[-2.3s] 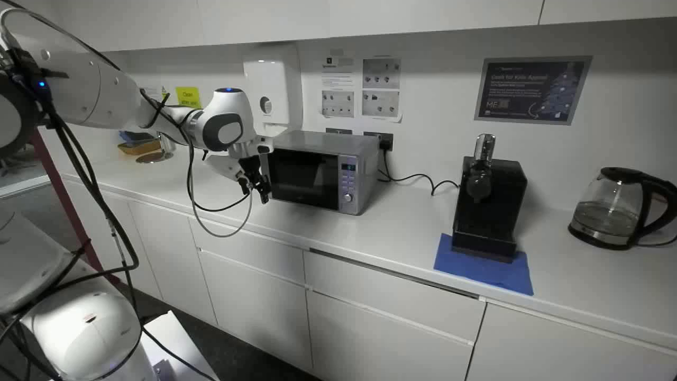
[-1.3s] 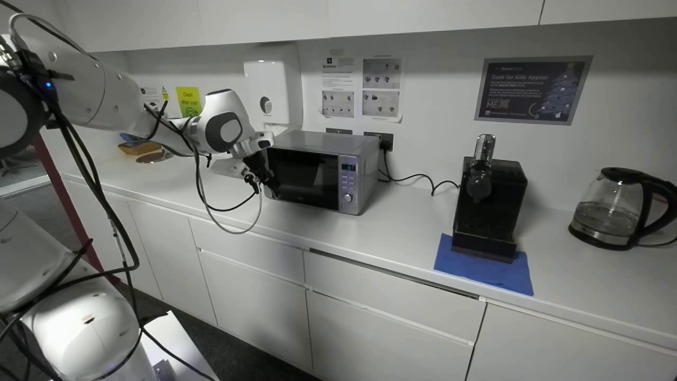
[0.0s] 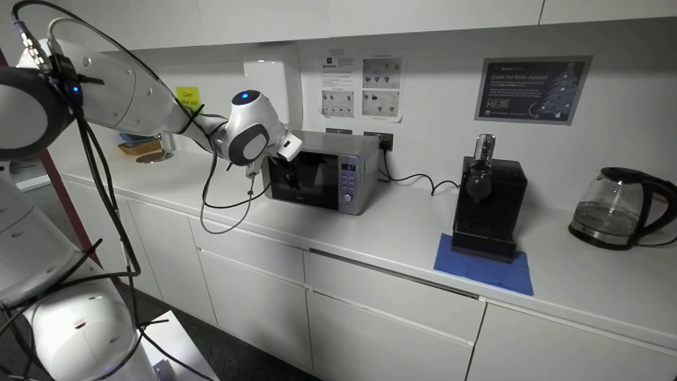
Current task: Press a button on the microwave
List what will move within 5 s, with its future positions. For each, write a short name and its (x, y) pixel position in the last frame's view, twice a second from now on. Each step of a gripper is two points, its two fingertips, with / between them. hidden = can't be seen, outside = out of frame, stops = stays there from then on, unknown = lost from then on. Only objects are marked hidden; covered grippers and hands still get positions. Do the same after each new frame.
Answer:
gripper: (301, 188)/(299, 168) (301, 188)/(299, 168) (322, 185)/(325, 162) (345, 186)/(350, 170) (347, 177)/(347, 176) (340, 182)/(340, 182) (344, 186)/(344, 186) (340, 184)/(340, 184) (340, 183)/(340, 183) (343, 182)/(343, 182) (348, 181)/(348, 181)

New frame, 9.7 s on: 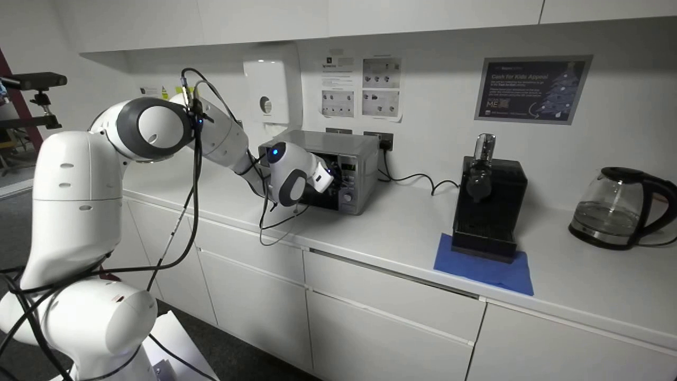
gripper: (346, 184)/(346, 184) (346, 185)/(346, 185) (345, 185)/(345, 185) (345, 184)/(345, 184) (344, 184)/(344, 184) (344, 184)/(344, 184) (342, 183)/(342, 183) (342, 182)/(342, 182) (342, 182)/(342, 182) (340, 179)/(340, 179) (331, 189)/(331, 189)

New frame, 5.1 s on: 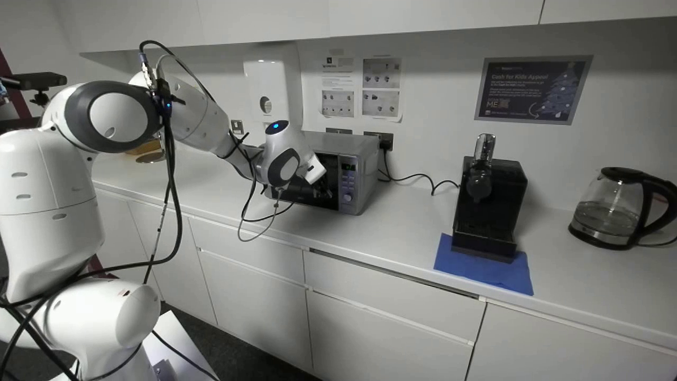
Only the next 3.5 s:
gripper: (330, 195)/(330, 195) (306, 209)/(306, 209) (273, 198)/(273, 197) (272, 200)/(274, 196) (271, 203)/(273, 195) (270, 209)/(271, 197) (256, 212)/(249, 199) (252, 214)/(242, 203)

